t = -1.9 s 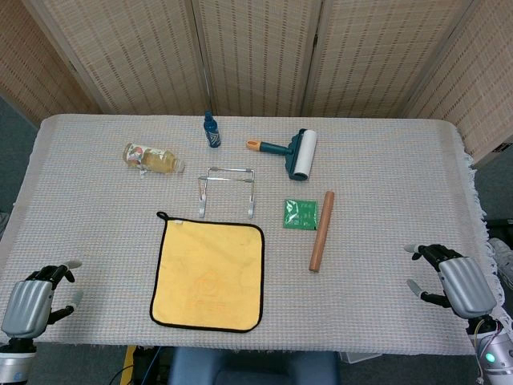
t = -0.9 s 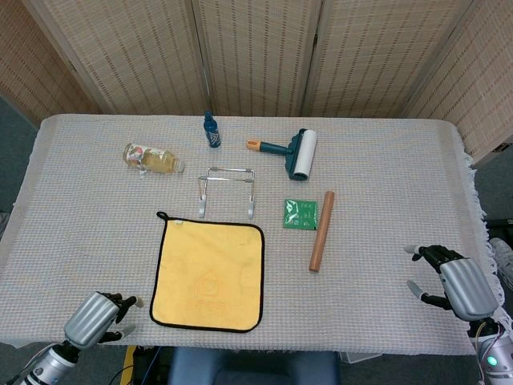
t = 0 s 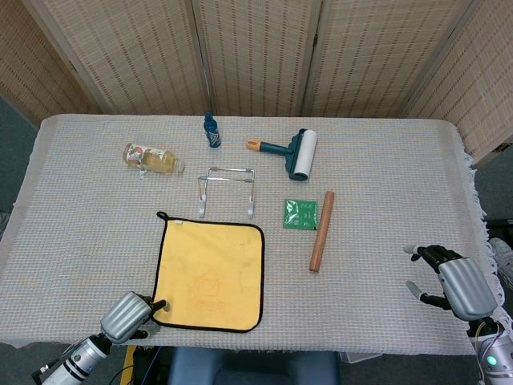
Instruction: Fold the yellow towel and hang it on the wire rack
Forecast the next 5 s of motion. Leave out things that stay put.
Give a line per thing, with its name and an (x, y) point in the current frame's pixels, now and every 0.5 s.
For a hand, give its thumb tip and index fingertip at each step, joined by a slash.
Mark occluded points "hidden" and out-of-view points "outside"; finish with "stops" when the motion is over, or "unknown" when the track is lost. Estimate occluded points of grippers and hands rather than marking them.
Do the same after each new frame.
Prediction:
yellow towel with dark backing: (208, 274) (208, 274) (209, 274) (209, 273) (209, 273) (209, 274) (208, 274) (208, 273) (211, 263) (212, 253) (212, 251)
left robot hand: (159, 327)/(168, 310) (163, 322)/(170, 306) (163, 318)/(170, 310) (162, 315)/(168, 309) (163, 317)/(168, 311) (163, 317)/(168, 312) (161, 318)/(166, 312) (158, 319)/(163, 310) (166, 297)/(172, 287) (172, 272)/(176, 264) (176, 253)/(178, 246)
right robot hand: (406, 282)/(404, 249) (410, 282)/(406, 249) (398, 284)/(394, 251) (356, 293)/(345, 264) (292, 326)/(277, 305) (265, 334)/(250, 319) (256, 330)/(244, 321) (251, 323)/(244, 318) (251, 298)/(247, 292) (255, 274)/(253, 268) (258, 258)/(256, 252)

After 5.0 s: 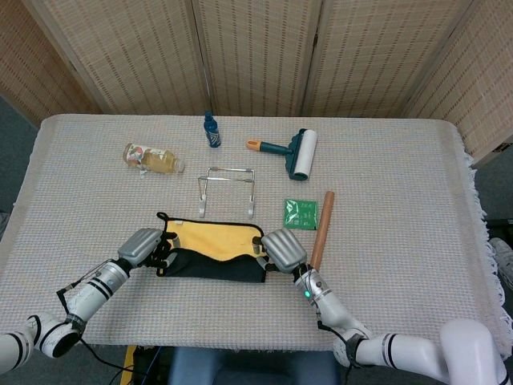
yellow towel with dark backing: (212, 251) (212, 250) (212, 248) (212, 246) (212, 245) (212, 245) (212, 245) (211, 245) (211, 245) (214, 239) (239, 217)
left robot hand: (176, 253)/(178, 246) (176, 239)/(178, 231) (174, 230)/(178, 223) (172, 229)/(177, 200) (165, 233)/(170, 195) (158, 238)/(162, 198) (145, 244)/(148, 203) (141, 244)/(144, 204) (138, 244)/(140, 204) (129, 244)/(130, 202) (125, 248)/(127, 207)
right robot hand: (258, 258)/(256, 252) (257, 252)/(255, 246) (256, 245)/(256, 238) (256, 239)/(254, 231) (251, 231)/(246, 220) (256, 236)/(244, 217) (269, 257)/(256, 245) (262, 254)/(250, 243) (257, 250)/(247, 241) (255, 231)/(244, 221) (256, 196)/(247, 183)

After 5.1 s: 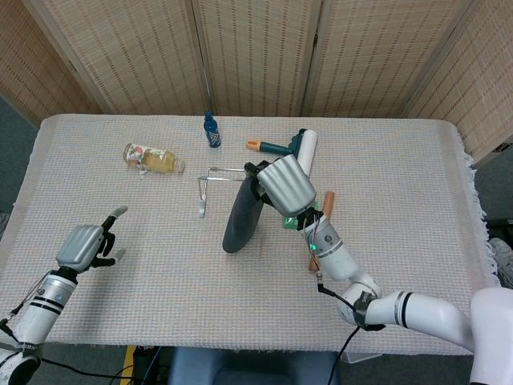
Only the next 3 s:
yellow towel with dark backing: (244, 212) (230, 192) (225, 176) (223, 182) (221, 197) stops
left robot hand: (124, 249)/(127, 208) (118, 254)/(119, 213) (112, 258)/(114, 216) (111, 258)/(112, 216) (107, 257)/(107, 213) (94, 256)/(96, 225) (85, 264)/(83, 229)
right robot hand: (256, 188)/(248, 174) (239, 162)/(231, 144) (227, 140)/(216, 121) (229, 141)/(211, 104) (244, 141)/(226, 98) (303, 172)/(293, 141) (398, 233)/(390, 204)

